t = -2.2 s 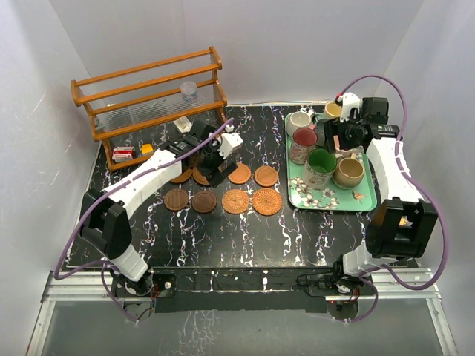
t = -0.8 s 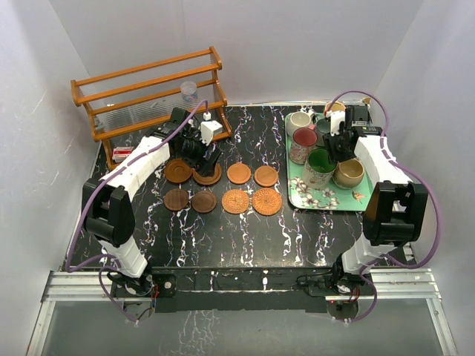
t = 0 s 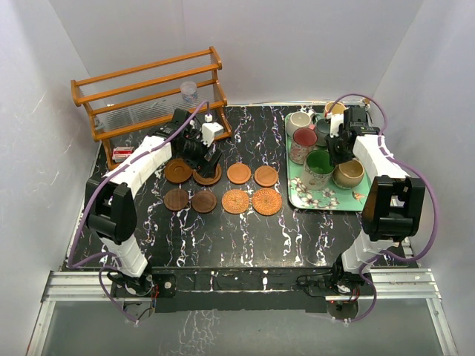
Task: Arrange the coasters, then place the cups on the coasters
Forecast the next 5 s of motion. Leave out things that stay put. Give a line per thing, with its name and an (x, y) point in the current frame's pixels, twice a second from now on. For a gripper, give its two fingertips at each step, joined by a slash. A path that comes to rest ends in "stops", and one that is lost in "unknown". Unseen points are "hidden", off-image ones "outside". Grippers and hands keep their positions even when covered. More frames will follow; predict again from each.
floral mug with green interior: (318, 170) (309, 178) (308, 180) (307, 182) (283, 162) (247, 145) (240, 146) (234, 149) (230, 148) (227, 147) (217, 151)
robot's left gripper: (198, 163)/(215, 176) (199, 163)/(215, 177) (199, 163)/(215, 177) (207, 163)/(221, 177) (224, 152)/(235, 167) (228, 132)/(244, 139) (221, 133)/(237, 136) (223, 136)/(231, 138) (224, 138)/(229, 139) (219, 132)/(223, 133) (208, 133)/(211, 134)
robot's right gripper: (331, 164)/(334, 163) (320, 169)/(323, 168) (320, 177)/(325, 175) (323, 178)/(325, 177) (292, 151)/(293, 149) (257, 132)/(258, 131) (251, 136)/(253, 134) (244, 139)/(246, 138) (243, 141)/(246, 139) (239, 138)/(245, 134) (227, 120)/(238, 113)

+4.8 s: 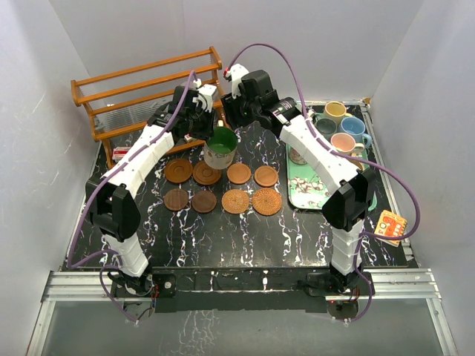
floral mug with green interior: (220, 147) (209, 158) (183, 159) (178, 159) stops
robot's left gripper: (211, 133)/(214, 134) (197, 145)/(199, 145) (168, 152)/(170, 152) (161, 153)/(164, 152) (159, 153)/(161, 152) (160, 155)/(163, 154) (161, 159)/(163, 158) (160, 157)/(163, 155) (151, 149)/(171, 145) (146, 145)/(165, 147) (155, 139)/(170, 146)
robot's right gripper: (228, 120)/(239, 114) (227, 126)/(240, 119) (228, 134)/(239, 127) (236, 144)/(248, 135) (240, 140)/(253, 131) (242, 141)/(255, 132) (244, 141)/(258, 131) (243, 140)/(256, 131) (227, 149)/(239, 139) (208, 163)/(219, 153) (210, 167)/(220, 157)

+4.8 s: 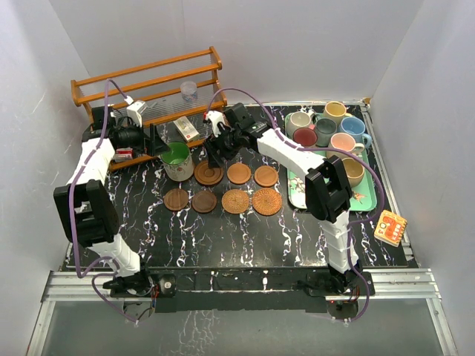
robot's left gripper: (155, 143)/(170, 148) (159, 141)/(172, 147) (159, 142)/(172, 148) (160, 144)/(173, 150) (160, 149)/(173, 156) (159, 154)/(172, 161) (158, 159)/(172, 166) (152, 161)/(168, 170) (150, 155)/(168, 168) (187, 148)/(202, 167) (191, 150)/(206, 168)
robot's right gripper: (210, 166)/(220, 156) (201, 165)/(211, 155) (189, 175)/(198, 167) (188, 171)/(196, 164) (188, 165)/(195, 159) (189, 164)/(197, 157) (188, 166)/(195, 160) (188, 166)/(195, 160) (219, 147)/(228, 139) (299, 119)/(314, 114) (312, 131)/(327, 128)

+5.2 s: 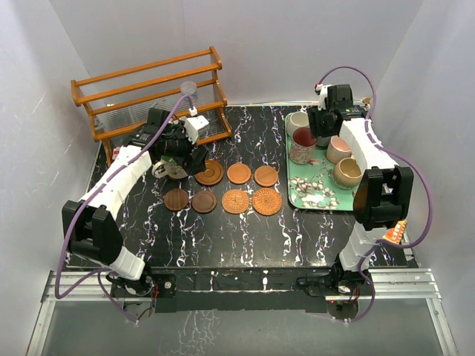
pink patterned mug with red interior: (302, 145) (302, 146) (299, 151) (280, 154) (246, 177) (239, 184) (237, 184) (219, 183) (194, 182) (182, 191) (178, 182)
robot's left gripper: (192, 152)/(206, 169) (192, 154)/(207, 171) (193, 152)/(208, 169) (208, 151)/(214, 173) (220, 152)/(219, 173) (229, 169)/(227, 178) (228, 172)/(228, 175) (209, 169)/(210, 172) (183, 175)/(185, 178) (173, 188)/(175, 191) (167, 180)/(170, 182)
robot's right gripper: (313, 135)/(327, 133) (311, 143)/(316, 142) (311, 145)/(313, 144) (283, 141)/(284, 139) (245, 162)/(245, 159) (238, 169)/(238, 167) (238, 168)/(238, 164) (238, 162)/(240, 155) (259, 155)/(263, 149) (277, 165)/(281, 159) (284, 164)/(289, 158)

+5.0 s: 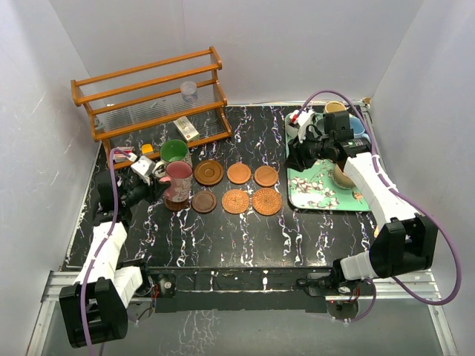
pink patterned mug with red interior: (177, 182) (177, 182) (177, 184) (177, 186) (177, 188) (175, 189) (173, 190) stops
robot's left gripper: (167, 180)/(170, 182) (167, 180)/(170, 182) (167, 182)/(170, 185) (167, 185)/(170, 187) (166, 187)/(169, 190) (162, 190)/(166, 194) (160, 192)/(164, 197) (157, 194)/(164, 202) (143, 172)/(161, 187) (148, 157)/(166, 166) (169, 151)/(184, 162)
robot's right gripper: (284, 164)/(289, 158) (285, 164)/(290, 158) (285, 164)/(291, 158) (285, 164)/(291, 158) (286, 166)/(291, 159) (286, 166)/(291, 159) (286, 167)/(291, 160) (286, 166)/(292, 159) (296, 158)/(311, 148) (324, 151)/(345, 147) (326, 140)/(342, 138)

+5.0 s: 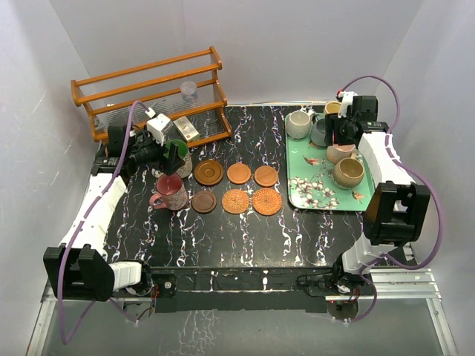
round tan mug: (348, 173) (348, 173) (347, 173) (341, 177) (316, 178) (278, 179) (263, 185) (262, 184) (255, 177) (240, 170) (235, 170)
robot's left gripper: (169, 150)/(185, 162) (176, 150)/(191, 162) (179, 153)/(194, 165) (179, 154)/(194, 166) (184, 158)/(196, 172) (210, 169)/(213, 186) (240, 173)/(238, 189) (249, 180)/(248, 183) (238, 173)/(239, 176) (225, 171)/(226, 174) (221, 169)/(222, 172)
robot's right gripper: (327, 140)/(342, 139) (361, 155)/(376, 155) (356, 174)/(365, 175) (356, 181)/(359, 181) (324, 170)/(326, 168) (278, 165)/(279, 163) (263, 173)/(263, 170) (264, 174)/(265, 171) (264, 169)/(270, 158) (257, 162)/(269, 152) (244, 165)/(252, 160)

